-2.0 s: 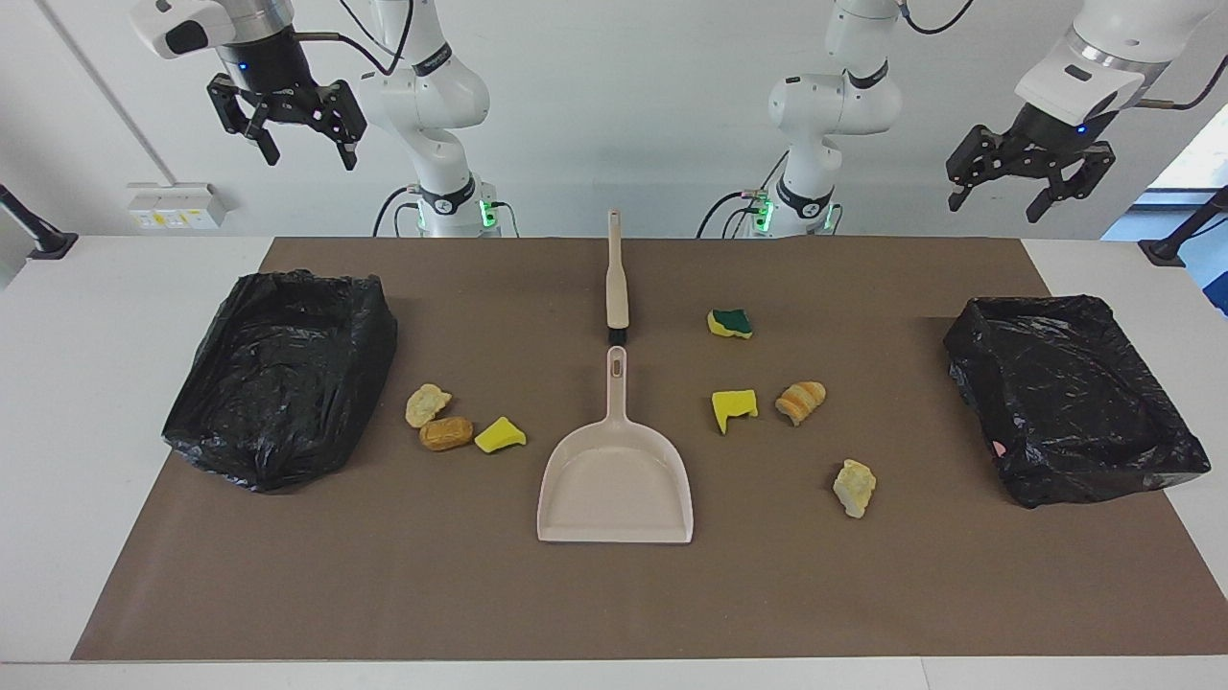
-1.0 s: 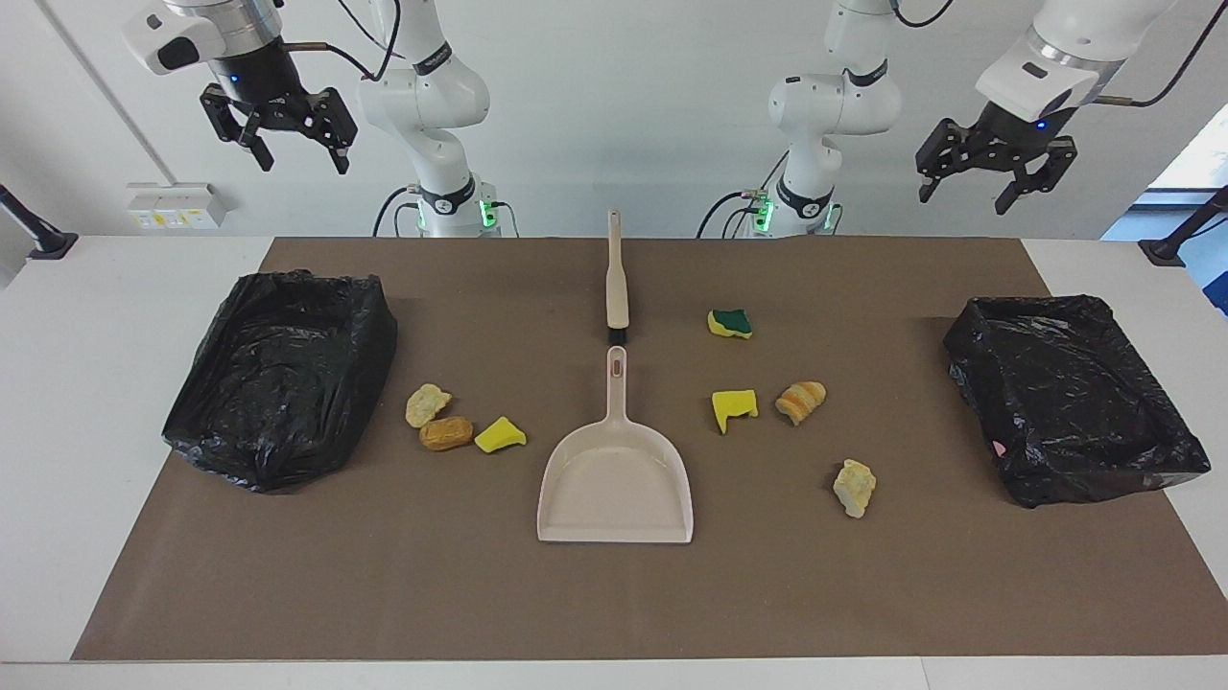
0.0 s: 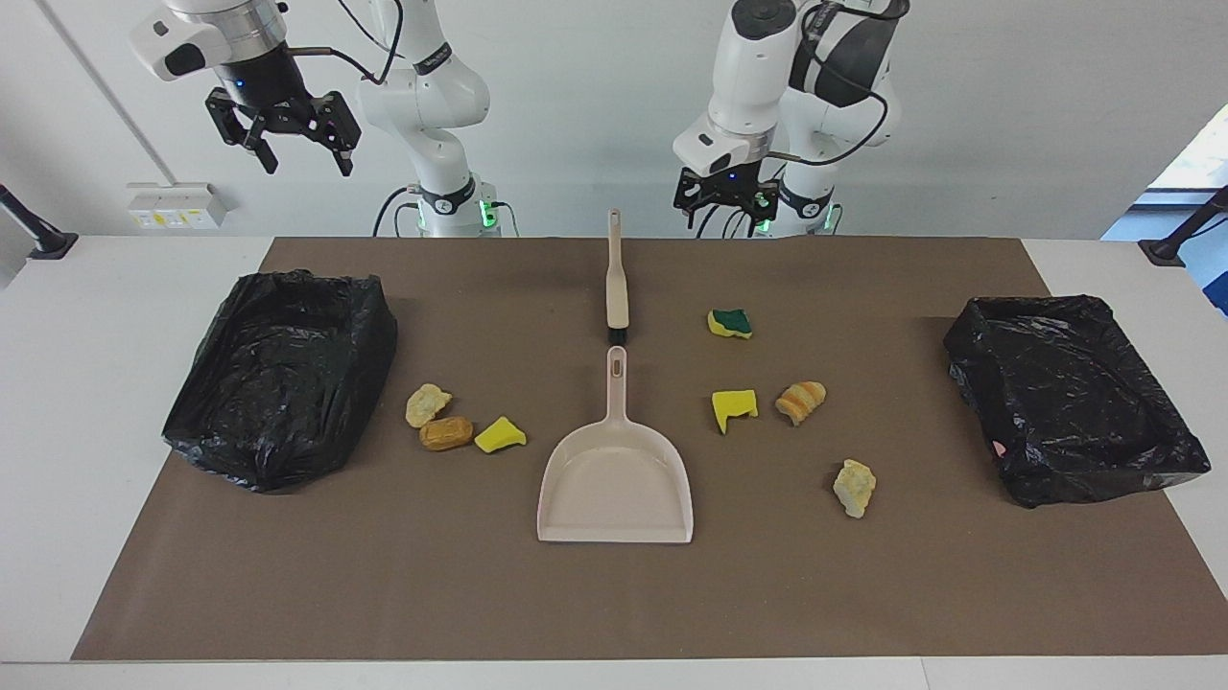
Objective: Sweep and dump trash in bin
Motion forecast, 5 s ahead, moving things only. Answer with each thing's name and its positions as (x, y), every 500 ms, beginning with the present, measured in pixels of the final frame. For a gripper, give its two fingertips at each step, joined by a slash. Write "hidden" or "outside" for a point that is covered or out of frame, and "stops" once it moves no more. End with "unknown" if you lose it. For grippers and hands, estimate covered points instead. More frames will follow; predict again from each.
beige dustpan: (616, 471) (616, 471) (616, 471) (616, 471) (616, 471) (616, 471) (616, 471) (624, 475) (624, 442) (622, 394) (625, 367)
beige hand brush: (616, 286) (616, 286) (616, 286) (616, 286) (657, 296) (699, 306) (736, 329) (795, 347) (845, 348) (851, 342) (829, 358)
green and yellow sponge piece: (729, 324) (729, 324) (729, 324) (729, 324) (729, 324) (729, 324) (763, 332) (779, 341) stops
robot's left gripper: (673, 226)/(726, 233) (611, 235)/(658, 240) (591, 247)/(634, 252) (606, 250)/(628, 250) (633, 245)/(646, 245) (689, 261)/(702, 260) (743, 288)/(756, 289) (794, 298)/(809, 300) (834, 296)/(848, 295) (817, 300)/(829, 296) (794, 321)/(806, 317)
robot's right gripper: (274, 166)/(343, 169) (299, 195)/(368, 197) (413, 282)/(476, 284) (522, 352)/(578, 358) (556, 375)/(609, 381) (564, 375)/(617, 379) (581, 373)/(633, 375) (607, 381)/(625, 381) (573, 362)/(591, 355) (532, 342)/(543, 328) (532, 336)/(539, 321)

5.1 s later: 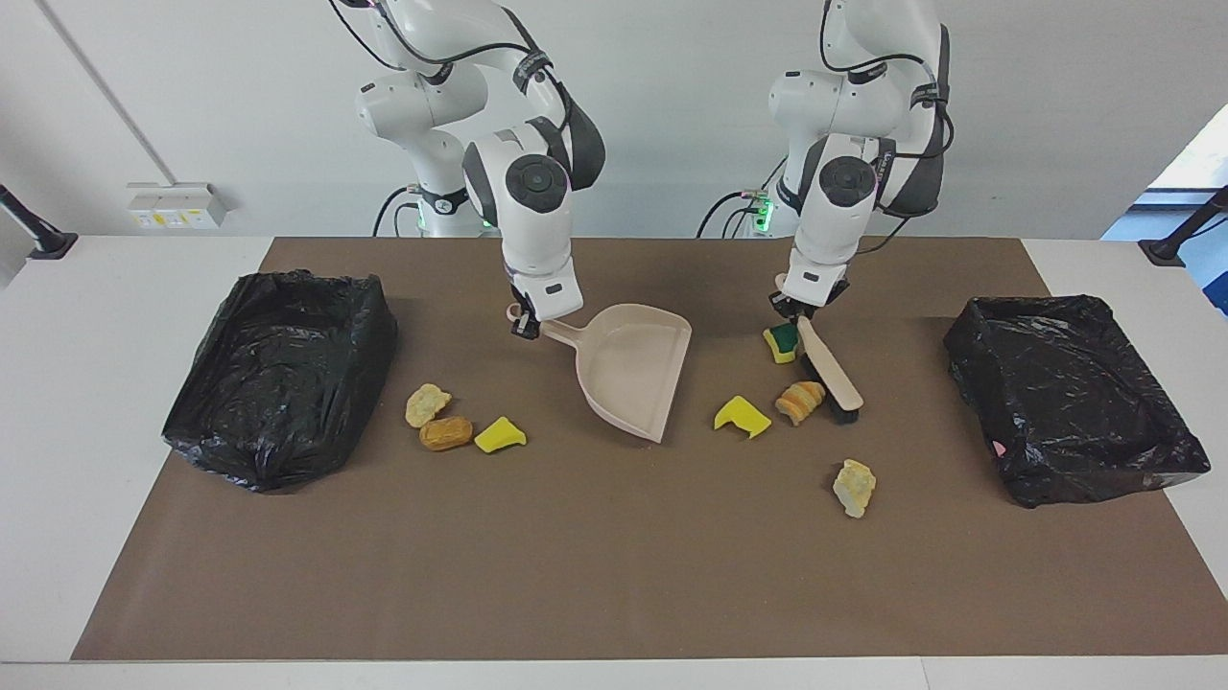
beige hand brush: (823, 362) (777, 379) (726, 364) (693, 320) (734, 266) (803, 274) (806, 295) (781, 324) (722, 340) (669, 334) (669, 343)
green and yellow sponge piece: (781, 343) (781, 343) (781, 343) (781, 343) (781, 343) (781, 343) (777, 348) (761, 360) (702, 380) (639, 371) (634, 387)
notched yellow sponge piece: (741, 416) (703, 412) (661, 427) (613, 384) (606, 374) (604, 379) (604, 387) stops
striped croissant piece: (800, 401) (743, 408) (690, 408) (642, 361) (638, 349) (635, 355) (634, 364) (633, 366) (630, 365) (617, 359) (612, 357)
robot's left gripper: (790, 326)/(803, 323) (765, 329)/(778, 330) (729, 319)/(742, 322) (704, 277)/(716, 282) (744, 215)/(756, 218) (783, 225)/(795, 222) (784, 254)/(795, 249) (745, 296)/(756, 291) (696, 298)/(708, 297) (664, 286)/(677, 289) (660, 295)/(674, 298)

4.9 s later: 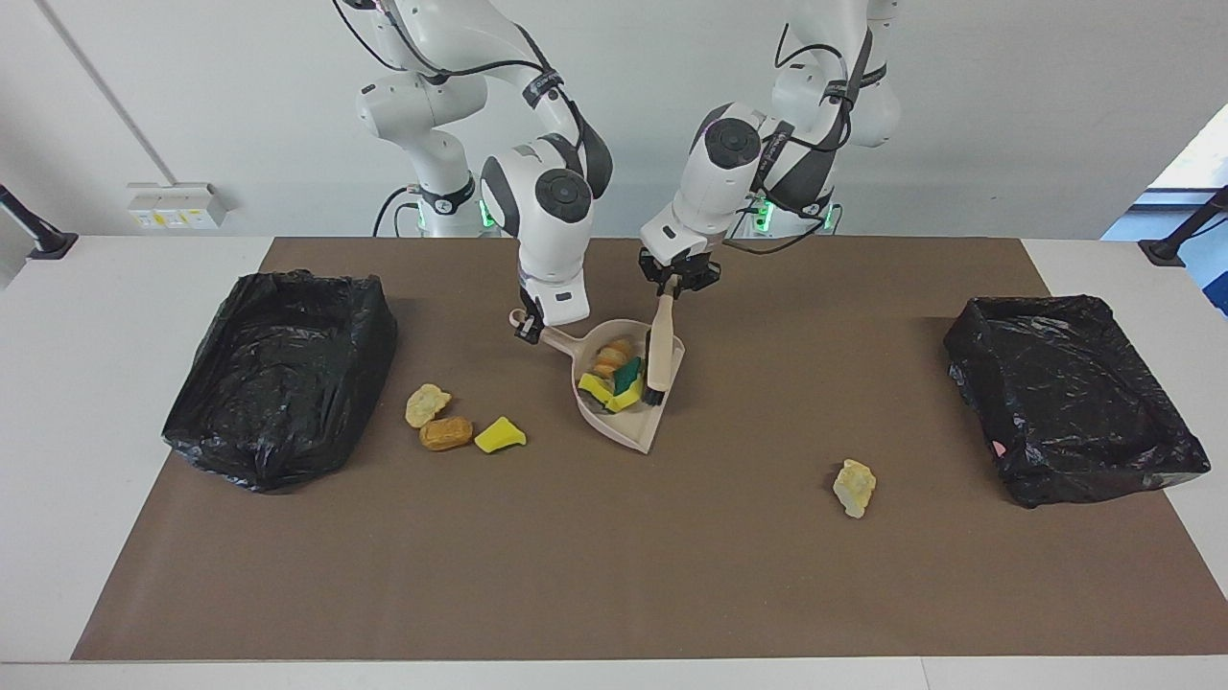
beige hand brush: (662, 341) (696, 351) (721, 355) (851, 409) (913, 446) (894, 455) (825, 423) (721, 377) (678, 354) (688, 340) (704, 318)
green and yellow sponge piece: (627, 383) (660, 400) (660, 401) (660, 401) (660, 401) (660, 401) (660, 401) (657, 400) (626, 396) (620, 396) (614, 402)
pale pastry piece: (854, 487) (854, 487) (854, 487) (854, 487) (854, 487) (854, 487) (785, 449) (685, 400) (640, 375) stops
robot's left gripper: (660, 294)/(673, 296) (692, 299)/(706, 301) (716, 304)/(730, 305) (840, 345)/(855, 346) (925, 399)/(942, 400) (900, 404)/(915, 407) (839, 371)/(853, 377) (740, 334)/(751, 341) (688, 308)/(700, 314) (699, 294)/(712, 298) (712, 267)/(726, 268)

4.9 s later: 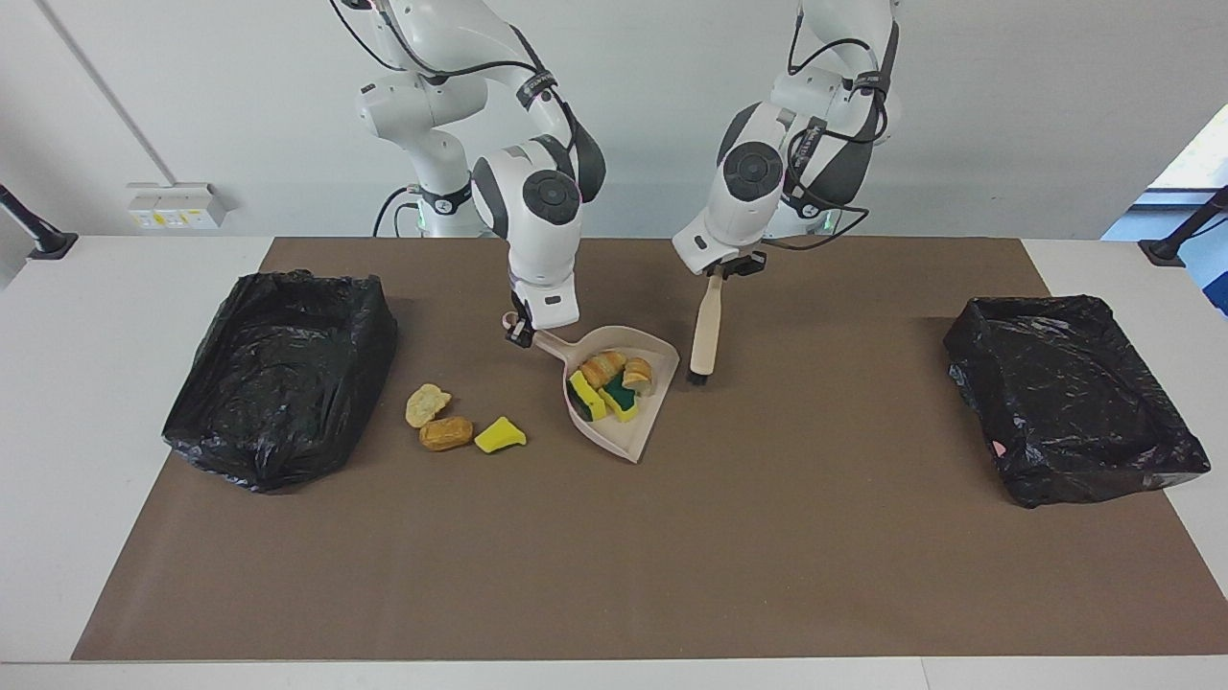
beige dustpan: (612, 383) (591, 399) (464, 389) (295, 346) (206, 310) (205, 307) (178, 298) (147, 286) (269, 345) (389, 410) (501, 457)
beige hand brush: (706, 324) (698, 297) (659, 261) (652, 259) (649, 257) stops
green and yellow sponge piece: (620, 399) (595, 414) (474, 403) (310, 357) (244, 329) (262, 354) stops
notched yellow sponge piece: (585, 395) (557, 408) (422, 391) (253, 348) (162, 313) (232, 329) (249, 324) (242, 331) (246, 325) stops
striped croissant piece: (601, 368) (580, 381) (464, 366) (301, 325) (217, 290) (272, 308) (306, 310) stops
pale pastry piece: (637, 376) (616, 391) (506, 383) (347, 340) (276, 308) (298, 331) (299, 335) (299, 335) hidden (299, 335) (299, 335)
robot's left gripper: (710, 274)/(724, 276) (685, 251)/(698, 251) (643, 225)/(655, 224) (639, 222)/(651, 221) (635, 219)/(646, 218) (635, 220)/(647, 220) (622, 233)/(655, 233) (658, 252)/(712, 257) (766, 271)/(829, 277) (899, 232)/(970, 242) (923, 208)/(997, 217)
robot's right gripper: (525, 344)/(534, 331) (499, 350)/(510, 337) (374, 318)/(391, 307) (213, 274)/(233, 263) (108, 230)/(129, 220) (93, 234)/(111, 222) (60, 222)/(79, 209) (31, 181)/(57, 172) (196, 236)/(222, 233) (396, 302)/(417, 304) (541, 356)/(560, 359)

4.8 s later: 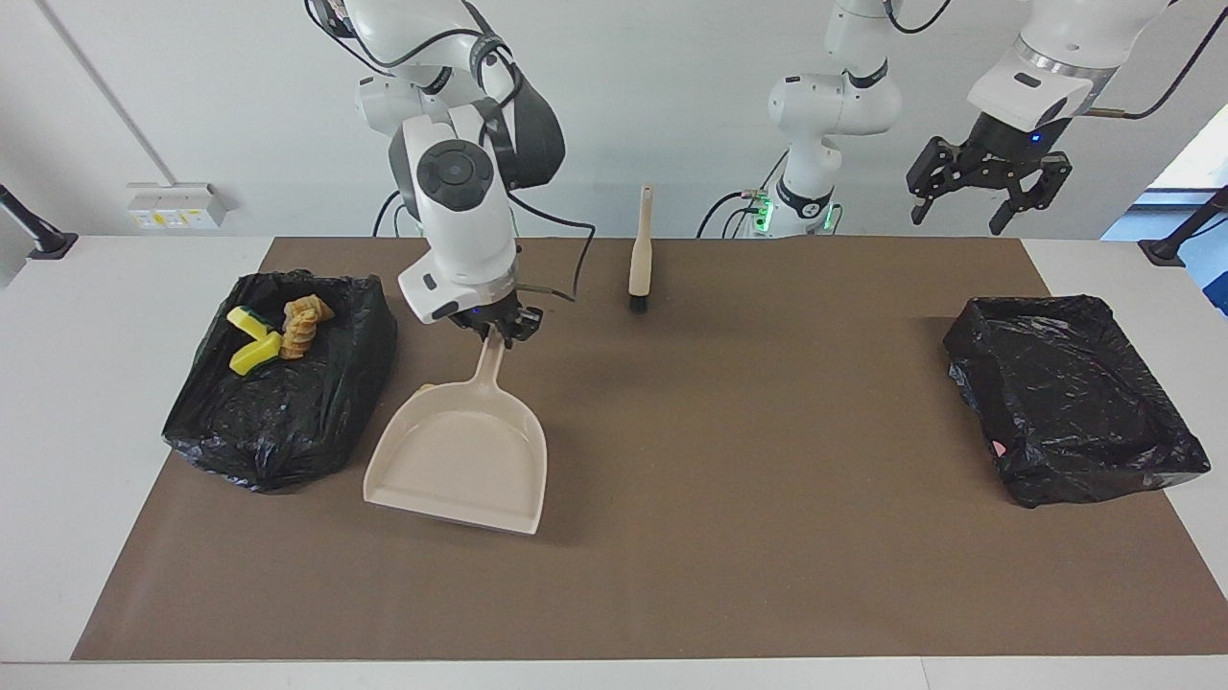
beige dustpan: (460, 452) (573, 466) (649, 474) (668, 475) stops
robot's left gripper: (922, 219)/(995, 227) (923, 194)/(997, 203) (923, 193)/(997, 202) (924, 193)/(998, 202) (924, 193)/(998, 202) (918, 192)/(993, 202) (868, 230)/(942, 244) (769, 324)/(835, 343) (686, 388)/(743, 406) (663, 401)/(716, 417) (656, 408)/(701, 420)
robot's right gripper: (490, 340)/(510, 344) (613, 366)/(632, 368) (650, 373)/(668, 375) (668, 381)/(686, 382) (650, 375)/(703, 377) (581, 366)/(641, 370) (589, 248)/(645, 250) (610, 206)/(656, 210) (627, 210)/(669, 216) (629, 216)/(659, 220) (639, 218)/(650, 220)

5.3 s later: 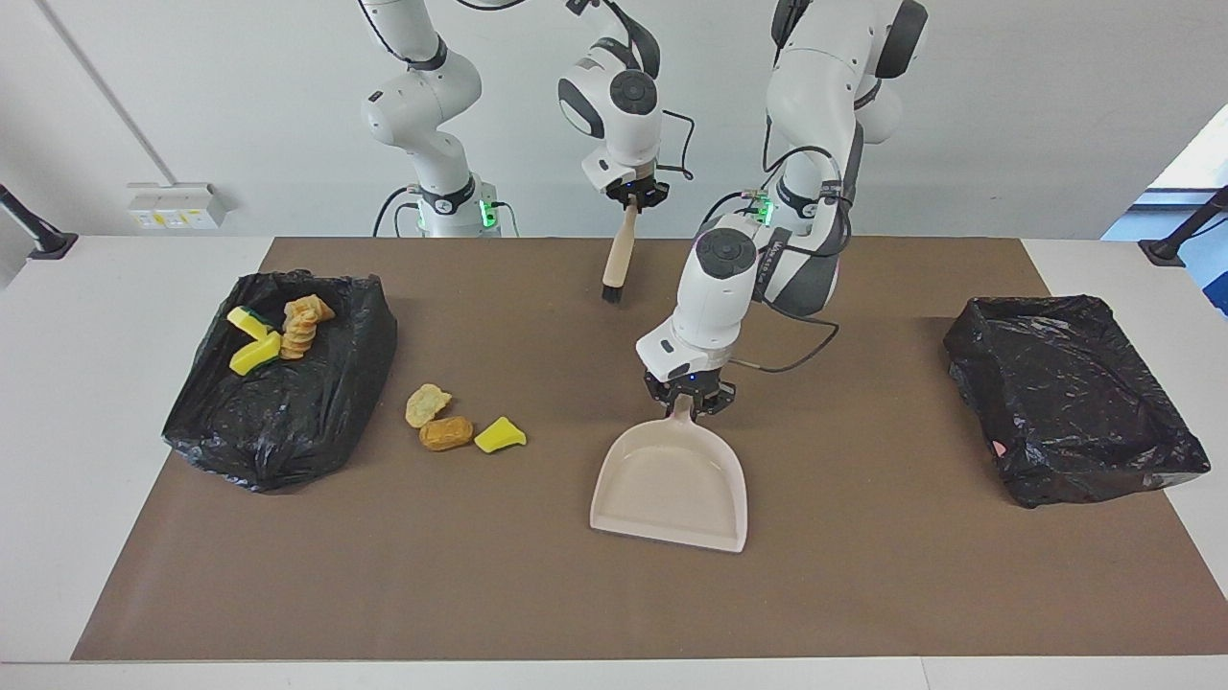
beige dustpan: (672, 477) (677, 468) (687, 447) (683, 418) (668, 399) (666, 397) (666, 397) (666, 397) (675, 404) stops
beige hand brush: (622, 245) (542, 257) (446, 351) (409, 379) (403, 385) (488, 387) (578, 363) (607, 353) (525, 385) (587, 402) (632, 363)
pale bread chunk: (426, 404) (426, 404) (426, 404) (428, 403) (428, 402) (506, 399) (606, 377) (645, 372) (650, 379) (658, 381) (667, 373)
brown bread roll: (445, 433) (445, 433) (445, 433) (447, 433) (447, 433) (527, 415) (618, 401) (653, 401) (663, 406) (671, 408) (697, 399)
yellow sponge wedge: (501, 435) (501, 435) (501, 435) (501, 435) (501, 435) (536, 444) (589, 448) (591, 448) (591, 448) (620, 434) (664, 408)
robot's left gripper: (669, 414)/(692, 420) (698, 404)/(716, 411) (733, 396)/(746, 409) (734, 379)/(743, 393) (720, 363)/(728, 378) (718, 360)/(725, 375) (718, 363)/(725, 377) (719, 365)/(726, 379) (727, 370)/(735, 385) stops
robot's right gripper: (628, 208)/(640, 210) (547, 210)/(560, 212) (450, 292)/(465, 295) (401, 319)/(416, 321) (389, 325)/(404, 326) (464, 334)/(478, 332) (555, 314)/(568, 310) (596, 302)/(609, 298) (489, 335)/(504, 330) (548, 355)/(561, 349) (603, 310)/(615, 303)

